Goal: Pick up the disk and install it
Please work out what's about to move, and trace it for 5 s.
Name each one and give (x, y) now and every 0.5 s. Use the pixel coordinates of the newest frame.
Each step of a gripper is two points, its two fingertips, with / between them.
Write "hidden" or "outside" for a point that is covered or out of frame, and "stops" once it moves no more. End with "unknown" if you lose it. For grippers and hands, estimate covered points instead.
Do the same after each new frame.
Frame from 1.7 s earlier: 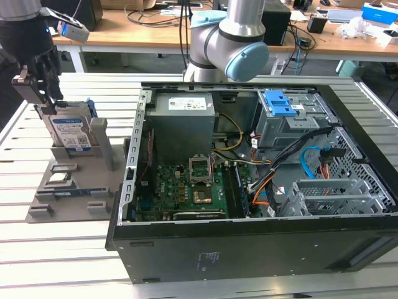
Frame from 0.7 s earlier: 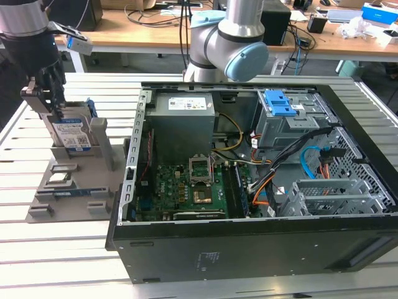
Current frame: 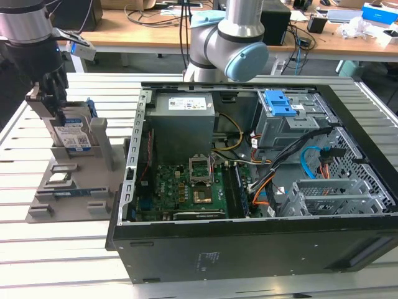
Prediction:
hard disk in blue caddy: (72, 128) (72, 128) (72, 128) (73, 127) (73, 127) (73, 127) (73, 126) (72, 125) (72, 123) (72, 122) (71, 120)

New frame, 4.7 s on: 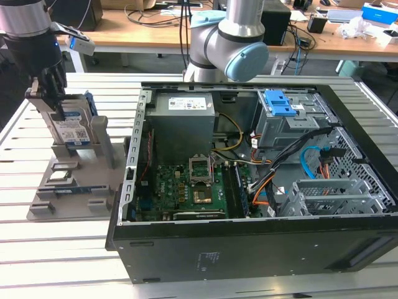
hard disk in blue caddy: (72, 121) (70, 118) (69, 115) (67, 112) (64, 106) (63, 102) (60, 96) (58, 90) (55, 83) (53, 76) (51, 71)
gripper: (62, 111)/(59, 119) (62, 110)/(58, 118) (61, 106)/(57, 114) (58, 100)/(54, 108) (55, 94)/(51, 102) (53, 87)/(49, 95) (50, 82)/(46, 89) (48, 75)/(43, 83) (45, 69)/(41, 77) (43, 63)/(38, 70) (41, 57)/(35, 64)

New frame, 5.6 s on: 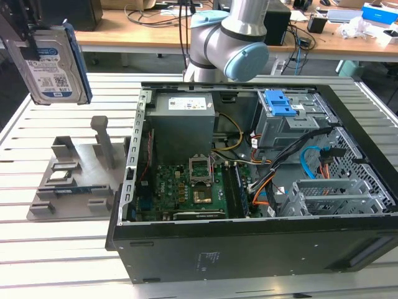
hard disk in blue caddy: (49, 65) (47, 58) (43, 46) (40, 36) (37, 27) (35, 19) (35, 16) (37, 16) (50, 16) (63, 16) (76, 16)
gripper: (38, 49)/(32, 57) (35, 43)/(29, 50) (31, 31)/(25, 38) (26, 19)/(19, 26) (22, 8)/(15, 15) outside/(10, 3) outside/(9, 2) outside/(14, 2) outside/(24, 3) outside/(42, 3) outside/(57, 3)

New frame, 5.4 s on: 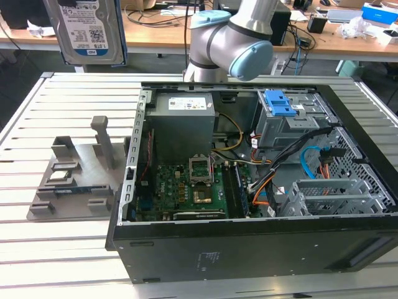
hard disk in blue caddy: (86, 16) (97, 16) (107, 16) (117, 16) (127, 16) (136, 16) (147, 16) (158, 16) (169, 16) (183, 16) (197, 17)
gripper: outside/(69, 4) outside/(78, 4) outside/(89, 4) outside/(101, 4) outside/(115, 5) outside/(124, 5) outside/(135, 5) outside/(147, 6) (160, 0)/(159, 6) (173, 1)/(173, 6) (189, 1)/(190, 7)

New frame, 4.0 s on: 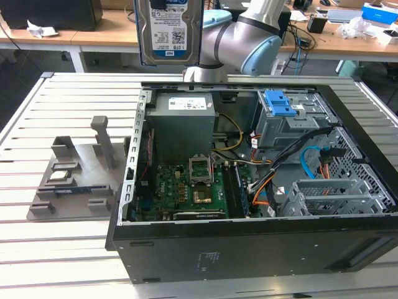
hard disk in blue caddy: (169, 16) (183, 16) (197, 17) (210, 17) (219, 17) (228, 17) (235, 17) (237, 23) (240, 31) (243, 40) (247, 49)
gripper: (160, 0)/(159, 6) (173, 1)/(173, 6) (189, 1)/(190, 7) (203, 2)/(205, 7) (213, 2)/(216, 8) (224, 2)/(227, 8) (227, 3)/(230, 8) (229, 7)/(232, 13) (232, 13)/(235, 19) (235, 20)/(239, 27) (239, 28)/(243, 36)

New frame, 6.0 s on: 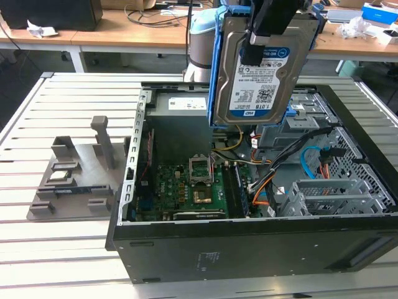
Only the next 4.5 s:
hard disk in blue caddy: (259, 73) (277, 82) (295, 92) (313, 101) (332, 110) (335, 117) (335, 123) (336, 130) (336, 136) (333, 140)
gripper: (247, 48)/(252, 59) (251, 58)/(257, 70) (257, 71)/(264, 85) (289, 78)/(298, 92) (323, 82)/(335, 96) (338, 88)/(351, 102) (338, 97)/(350, 112) (335, 105)/(346, 120) (331, 112)/(342, 127) (328, 120)/(339, 134)

